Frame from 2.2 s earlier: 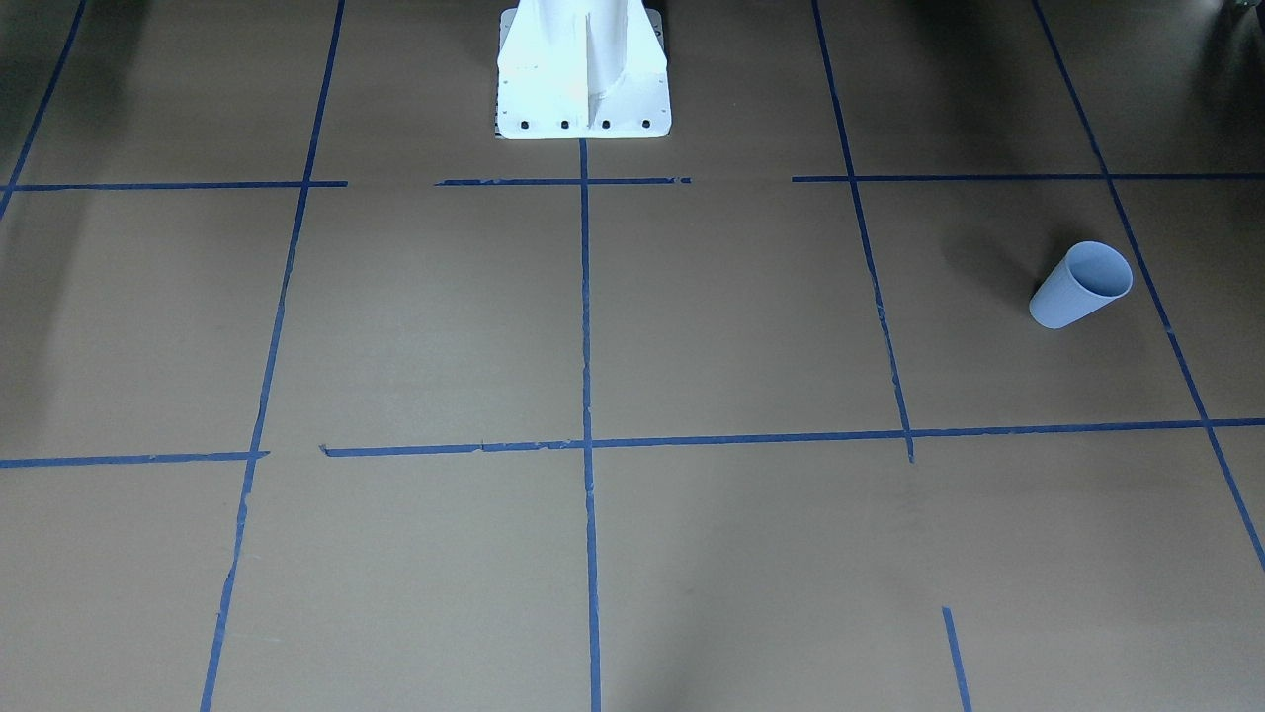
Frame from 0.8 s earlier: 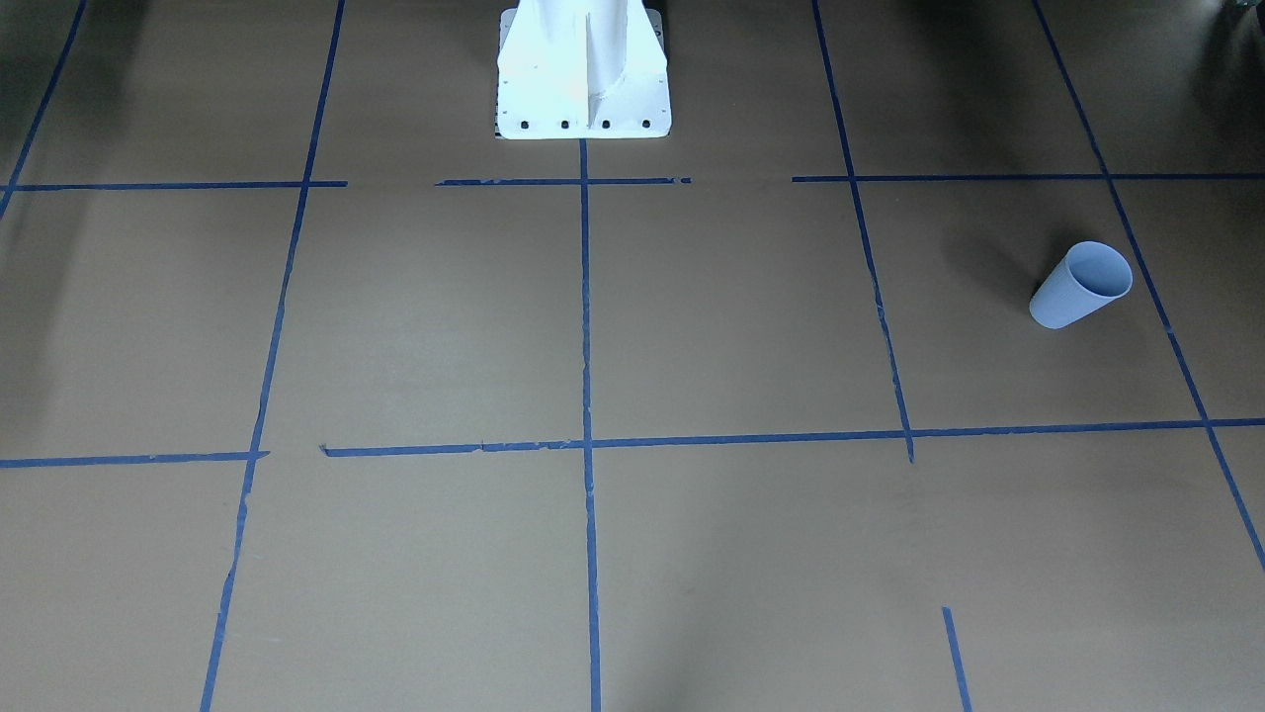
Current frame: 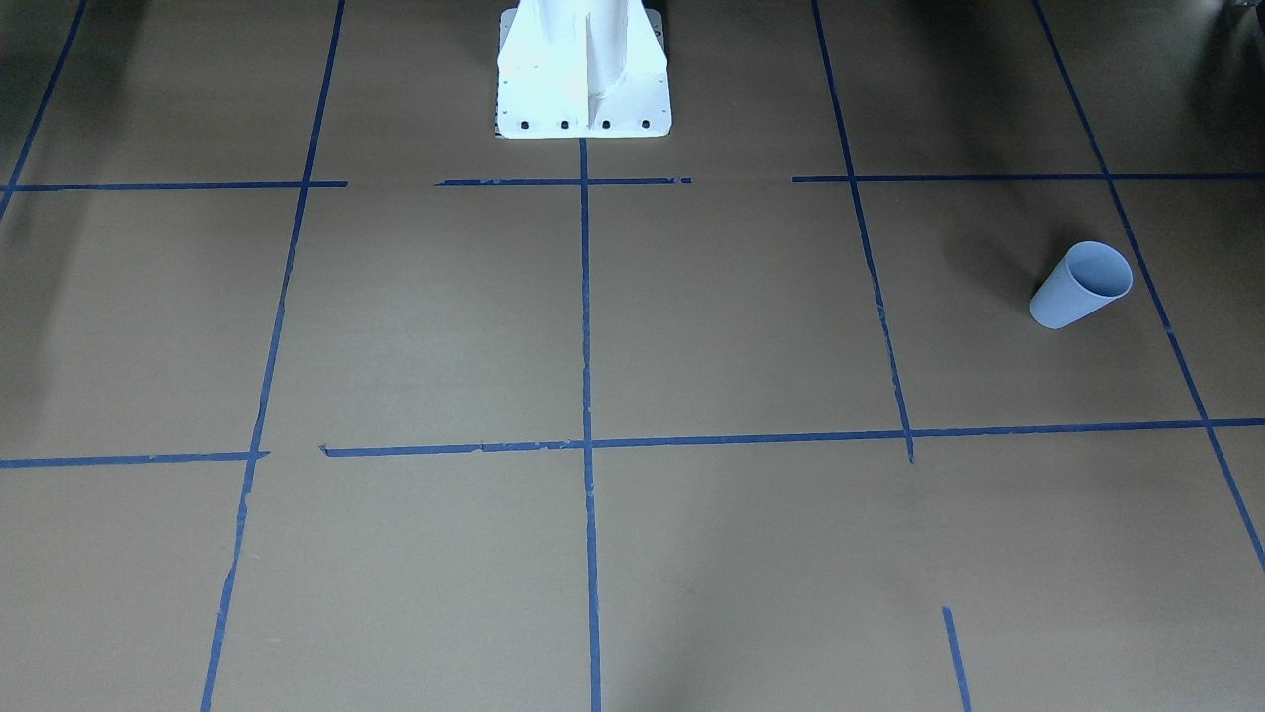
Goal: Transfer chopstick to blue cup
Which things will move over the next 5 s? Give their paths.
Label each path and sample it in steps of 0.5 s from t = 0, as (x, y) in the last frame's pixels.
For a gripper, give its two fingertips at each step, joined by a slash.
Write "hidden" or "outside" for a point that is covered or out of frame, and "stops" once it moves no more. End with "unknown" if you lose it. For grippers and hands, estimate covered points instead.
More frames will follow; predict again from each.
blue cup: (1079, 285) (1079, 285) (1079, 285) (1079, 285) (1079, 285) (1009, 275) (884, 257) (667, 249) (598, 257) (581, 265) (577, 265)
robot's left gripper: outside outside/(1232, 237) (1223, 258)/(1156, 256) (1173, 262)/(1108, 259) (1157, 281)/(1097, 278) (1108, 288)/(1098, 288) (940, 260)/(937, 260) (672, 240)/(669, 240) (618, 257)/(615, 257) (611, 258)/(608, 259) (636, 256)/(588, 258)

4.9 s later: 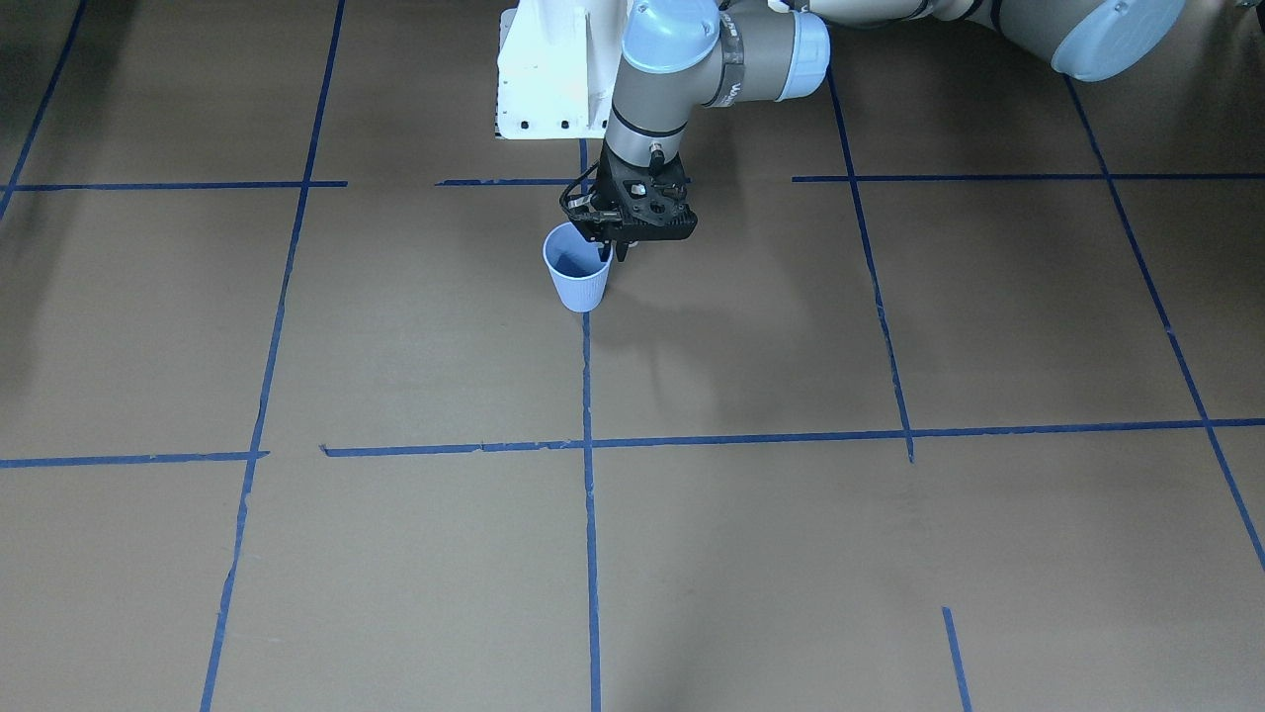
pink chopstick: hidden hidden hidden hidden hidden hidden hidden hidden (4, 263) (195, 228) (419, 190)
robot's left gripper: (623, 258)/(595, 259) (684, 248)/(612, 253) (772, 262)/(702, 274) (794, 267)/(725, 280) (795, 266)/(726, 278) (796, 265)/(727, 278) (796, 265)/(727, 278) (799, 266)/(730, 279) (812, 271)/(746, 284) stops
robot's right gripper: outside outside outside outside outside outside outside outside outside (165, 137)/(159, 138) (417, 130)/(411, 129)

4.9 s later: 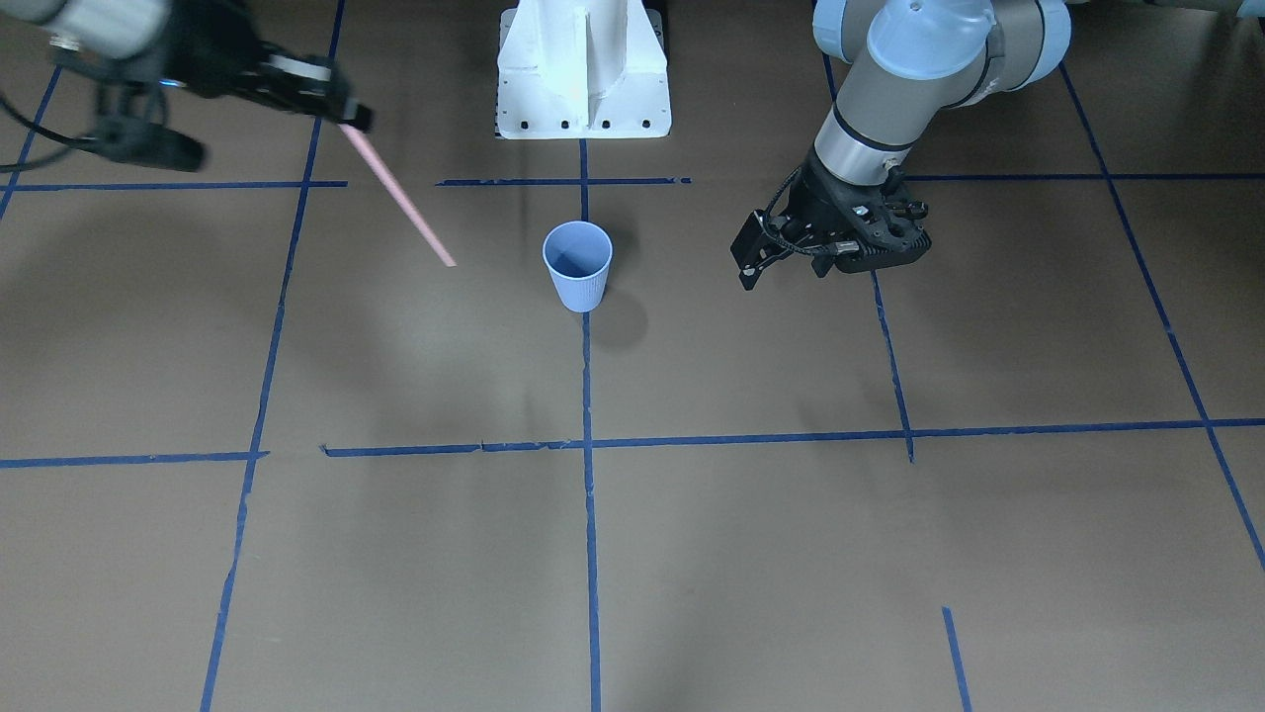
pink chopstick: (395, 192) (476, 187) (534, 189) (547, 206) (560, 222) (568, 231) (563, 224) stops
robot's left gripper: (812, 275)/(745, 287) (812, 276)/(745, 287) (812, 275)/(745, 287) (811, 275)/(745, 287) (811, 276)/(745, 288) (812, 277)/(746, 290) (838, 275)/(771, 283) (924, 271)/(853, 273) (1053, 244)/(977, 236) outside/(1197, 215) outside
robot's right gripper: (365, 131)/(359, 130) (483, 123)/(477, 123) (525, 134)/(519, 133) (555, 167)/(549, 166) (570, 181)/(555, 179) (583, 184)/(528, 178) (453, 213)/(389, 199) (219, 284)/(152, 278) outside outside outside

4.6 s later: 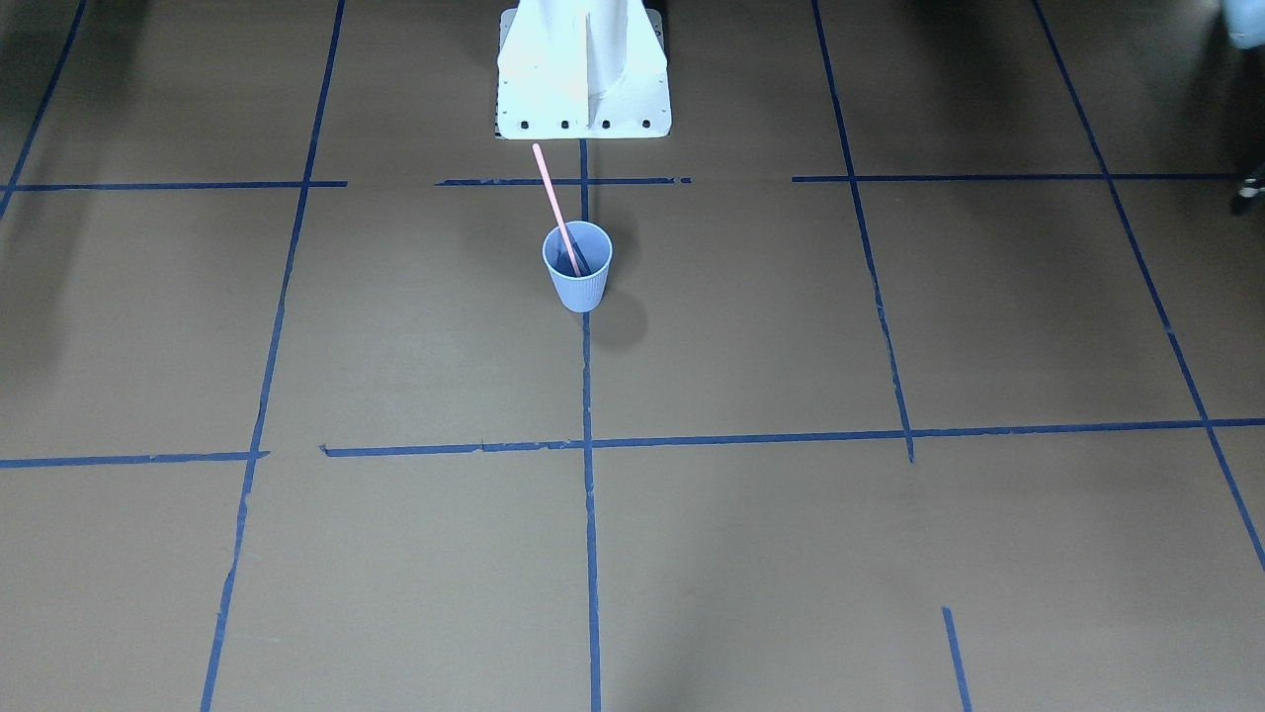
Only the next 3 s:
robot's left gripper: outside/(1228, 213) outside outside stops

